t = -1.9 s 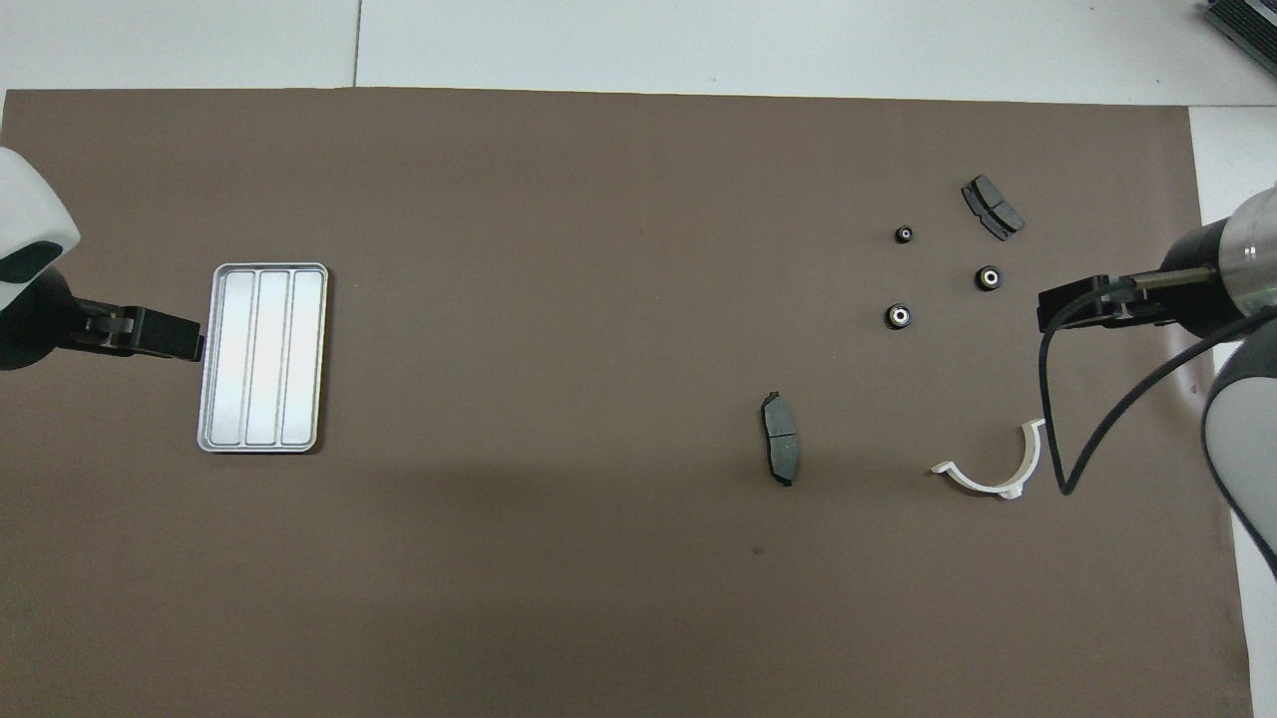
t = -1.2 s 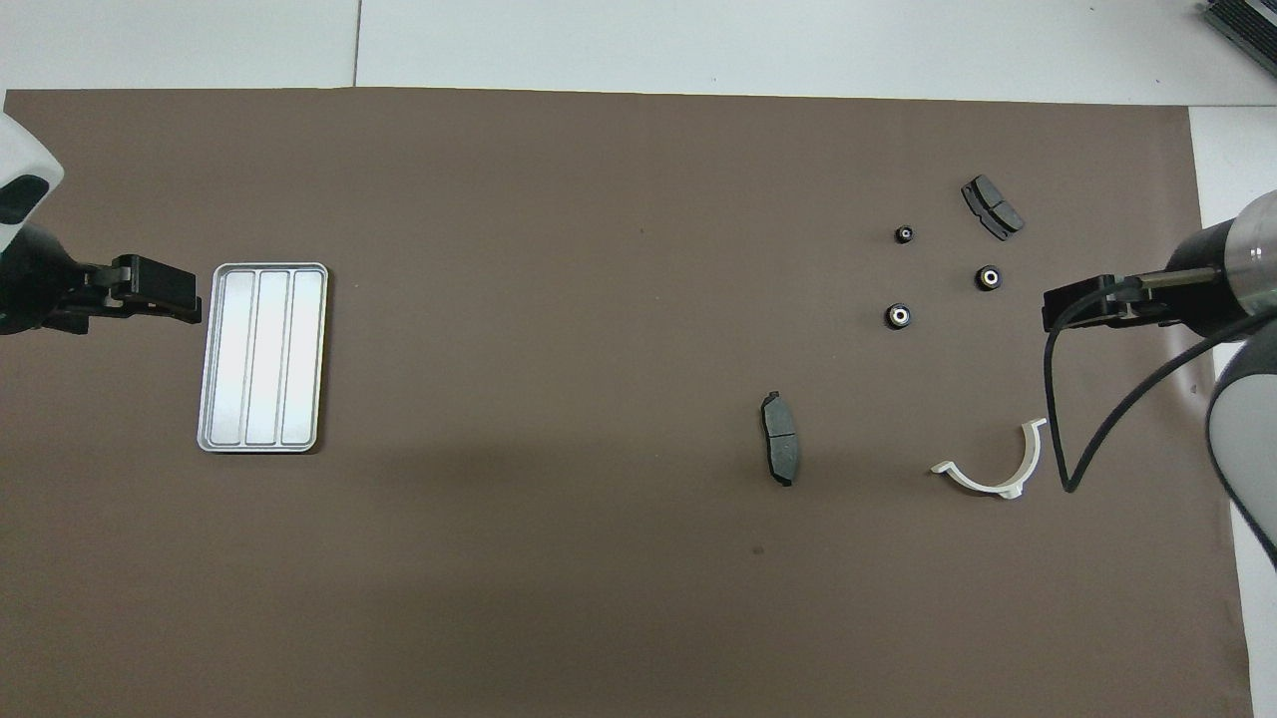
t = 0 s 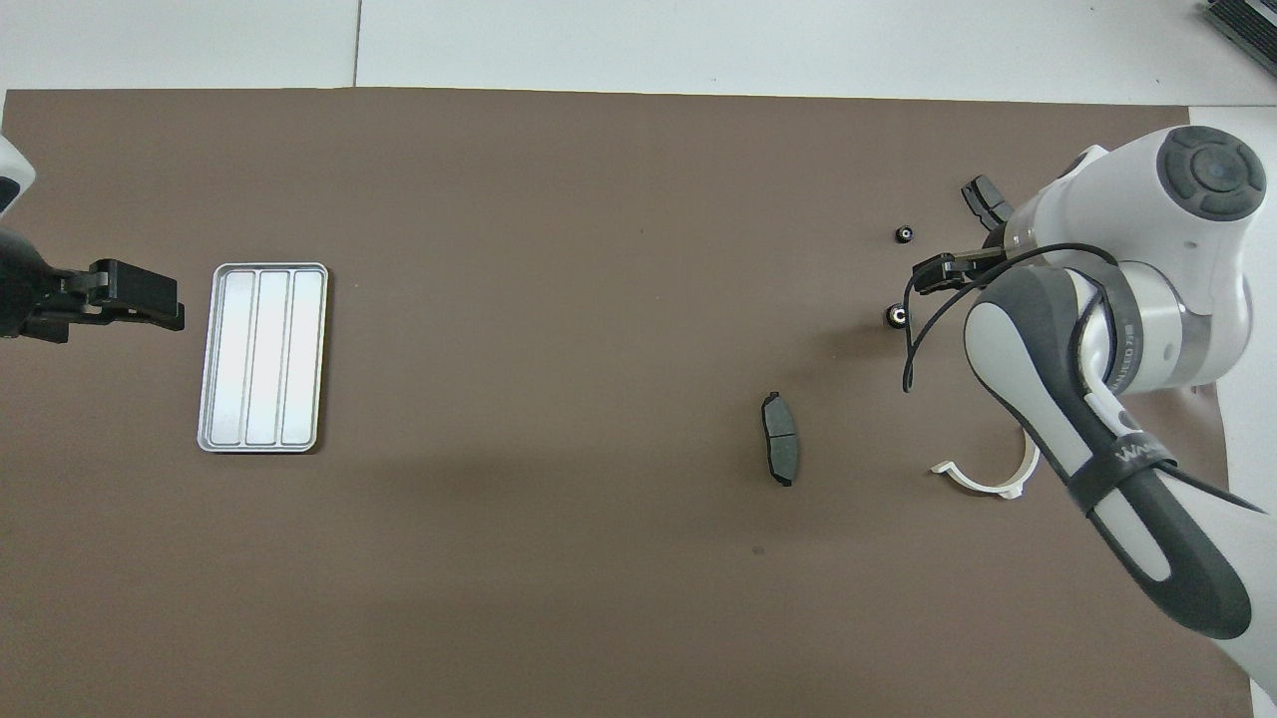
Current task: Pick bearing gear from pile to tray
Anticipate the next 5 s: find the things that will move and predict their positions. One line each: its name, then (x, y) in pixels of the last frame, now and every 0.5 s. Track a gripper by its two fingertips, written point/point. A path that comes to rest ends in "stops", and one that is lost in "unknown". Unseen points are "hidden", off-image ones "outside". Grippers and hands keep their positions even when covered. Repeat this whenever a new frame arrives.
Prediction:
black bearing gear: (898, 315) (898, 315) hidden hidden hidden hidden hidden hidden hidden hidden (569, 339)
robot's left gripper: (169, 315)/(58, 328) (174, 320)/(64, 327) (164, 320)/(53, 329) (162, 320)/(52, 329) (162, 320)/(52, 329) (164, 320)/(53, 329) (170, 321)/(60, 328) (163, 321)/(53, 329) (120, 320)/(8, 334) (124, 320)/(12, 333) (229, 292)/(129, 300)
robot's right gripper: (1001, 279)/(926, 284) (954, 298)/(889, 304) (934, 309)/(881, 314) (923, 314)/(881, 318) (917, 315)/(885, 318) (913, 315)/(888, 318) (897, 271)/(871, 274) (757, 258)/(730, 263) (621, 298)/(594, 305) (570, 335)/(533, 343) (658, 297)/(586, 306)

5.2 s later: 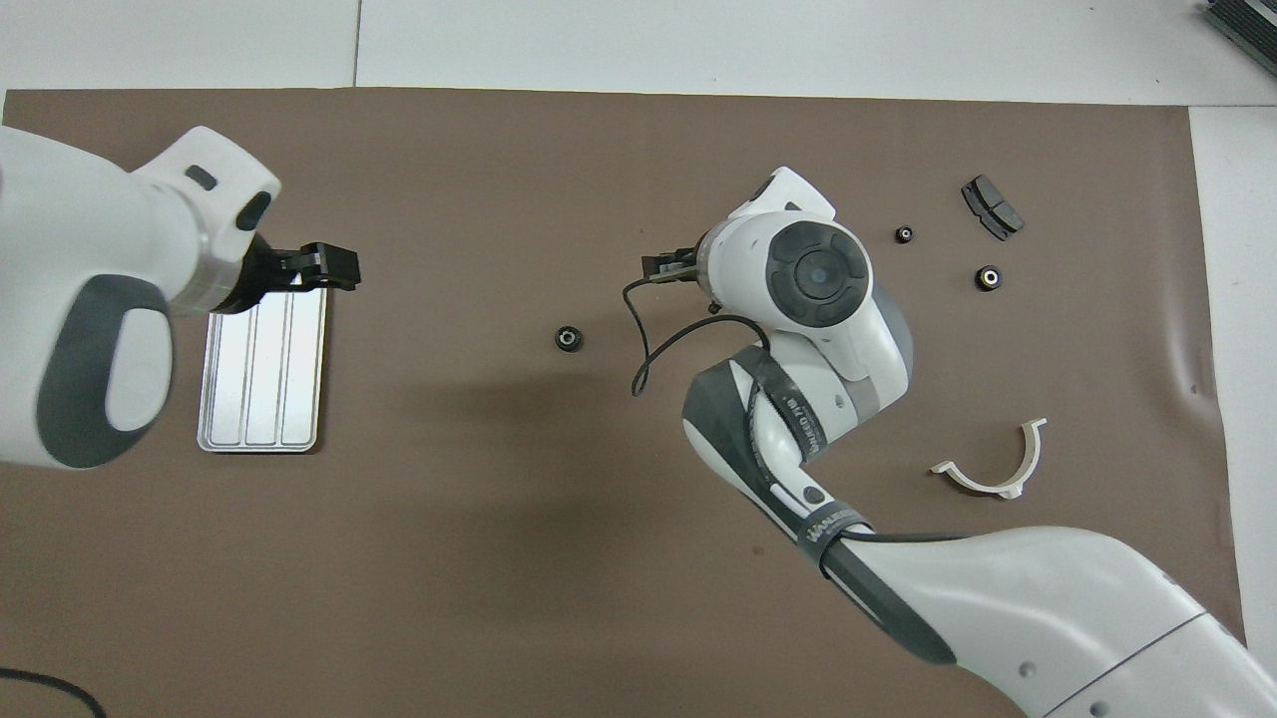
black bearing gear: (569, 339) (569, 339) hidden hidden hidden hidden hidden (338, 311) (245, 359) (257, 393) (257, 393)
small black bearing gear: (904, 233) hidden (904, 233) hidden hidden hidden hidden hidden hidden hidden (531, 347)
robot's left gripper: (345, 276)/(257, 290) (545, 301)/(476, 324) (585, 324)/(533, 344) (588, 332)/(548, 347) (588, 335)/(552, 348) (578, 334)/(555, 342) (500, 296)/(473, 305) (307, 290)/(279, 296) (249, 360)/(222, 364) (276, 387)/(219, 395) (389, 321)/(315, 334)
robot's right gripper: (742, 252)/(669, 260) (939, 205)/(868, 214) (937, 217)/(877, 224) (919, 231)/(882, 236) (916, 237)/(892, 240) (913, 237)/(896, 239) (876, 228)/(859, 231) (661, 250)/(644, 254) (532, 323)/(515, 329) (549, 323)/(508, 341) (658, 244)/(595, 261)

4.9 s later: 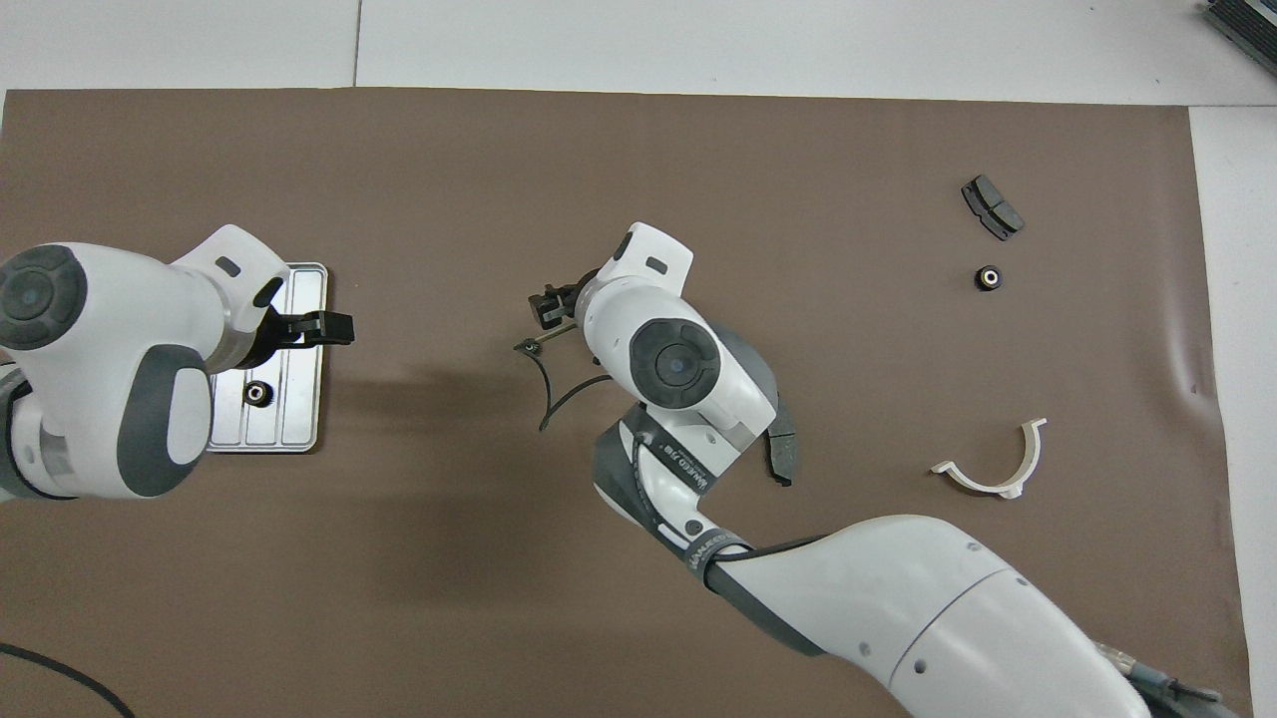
small black bearing gear: (531, 347) (531, 347) hidden hidden hidden (417, 299) (295, 312) (276, 327) (286, 333) stops
robot's left gripper: (346, 329)/(271, 340) (514, 314)/(446, 332) (549, 329)/(519, 336) (544, 329)/(515, 336) (537, 334)/(520, 338) (422, 286)/(404, 291) (265, 294)/(247, 297) (281, 318)/(264, 320) (295, 312)/(253, 317) (293, 293)/(221, 302) (284, 283)/(204, 292)
robot's right gripper: (623, 265)/(560, 284) (822, 197)/(761, 213) (954, 220)/(892, 234) (1007, 227)/(948, 238) (1017, 248)/(963, 252) (1006, 269)/(960, 270) (1005, 279)/(966, 280) (1009, 279)/(977, 280) (1005, 279)/(980, 279) (967, 246)/(941, 248) (810, 211)/(784, 217)

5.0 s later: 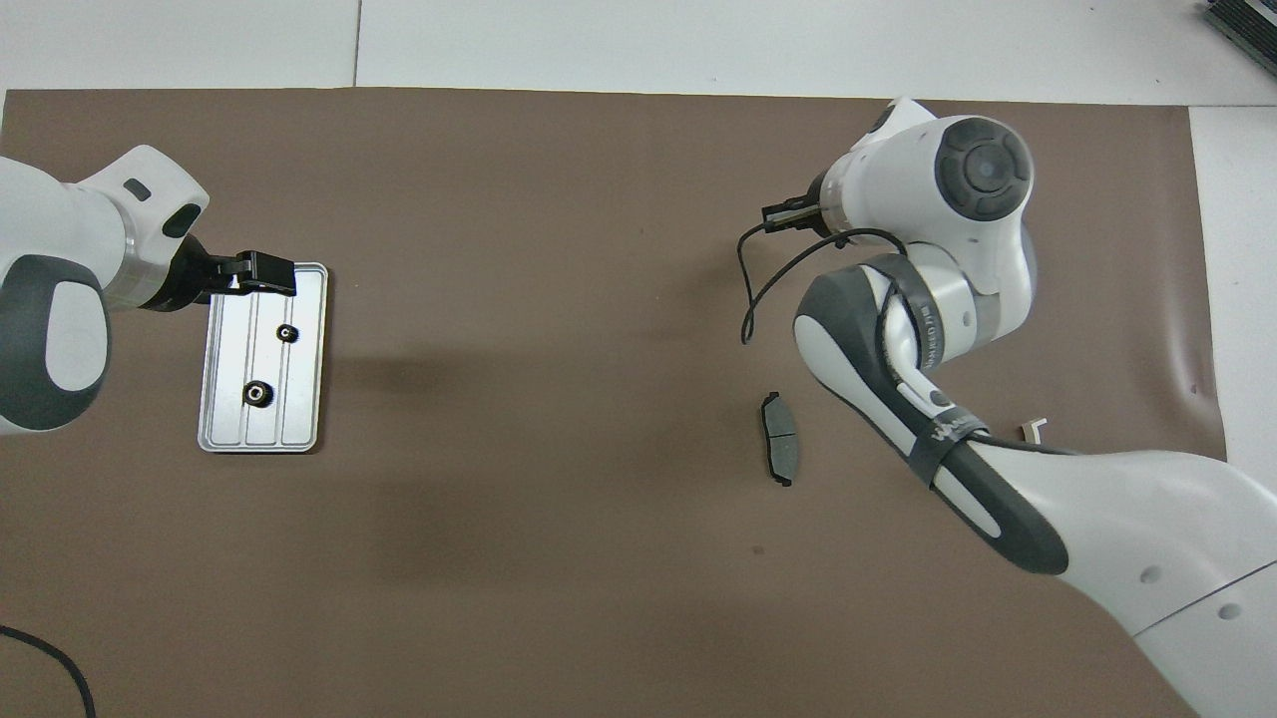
black bearing gear: hidden hidden hidden (539, 315) (539, 315) hidden hidden hidden (433, 275) (255, 296) (241, 339)
robot's left gripper: (286, 283)/(206, 292) (370, 285)/(290, 299) (367, 283)/(287, 299) (386, 275)/(311, 293) (529, 291)/(461, 316) (559, 297)/(509, 318) (554, 300)/(517, 315) (545, 301)/(522, 310) (460, 266)/(434, 276) (254, 284)/(226, 290) (246, 332)/(220, 337)
robot's right gripper: (799, 211)/(773, 216) (598, 249)/(570, 256) (544, 300)/(514, 310) (567, 274)/(503, 294) (700, 198)/(629, 204) (883, 187)/(804, 183) (1110, 262)/(1016, 260) (1218, 342)/(1129, 334) outside/(1197, 348) outside/(1256, 326) outside/(1230, 321)

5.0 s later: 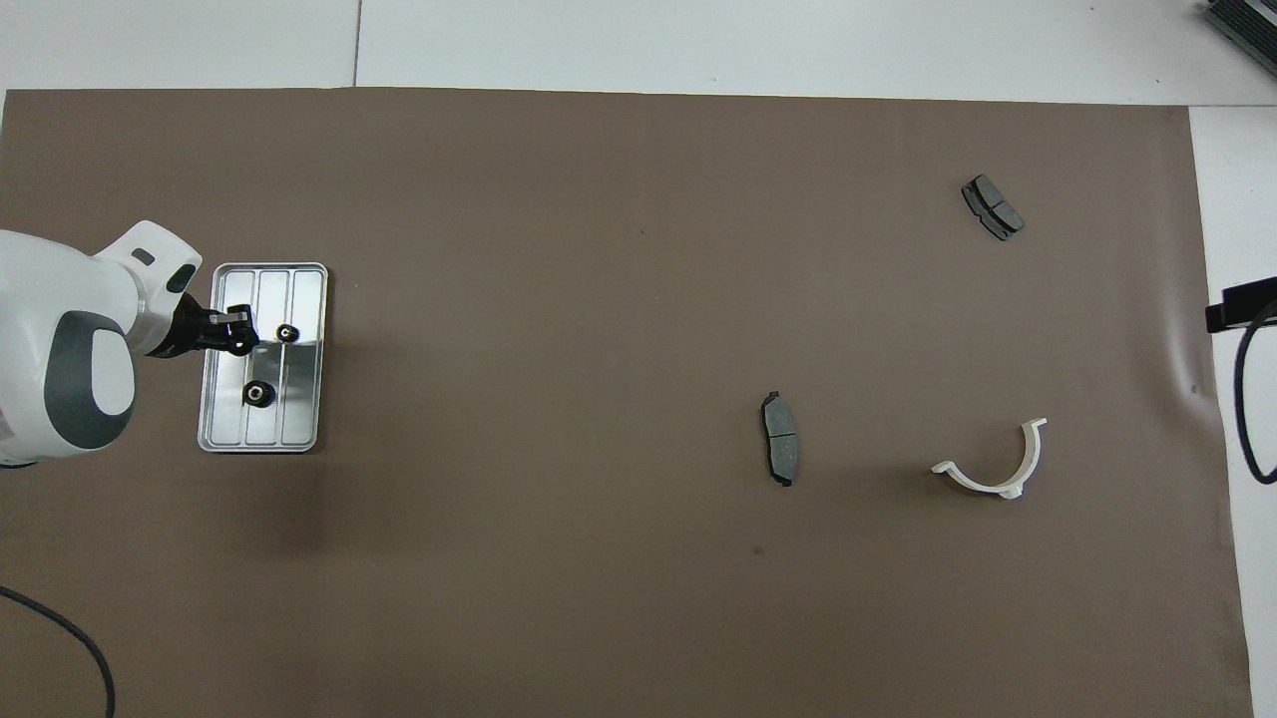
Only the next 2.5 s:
robot's left gripper: (247, 333)/(221, 338) (256, 335)/(218, 342) (273, 314)/(195, 312) (231, 318)/(138, 310) (163, 329)/(52, 318) (170, 330)/(62, 319)
robot's right gripper: outside/(1223, 320) outside/(1196, 319) (1258, 309)/(1150, 318) stops

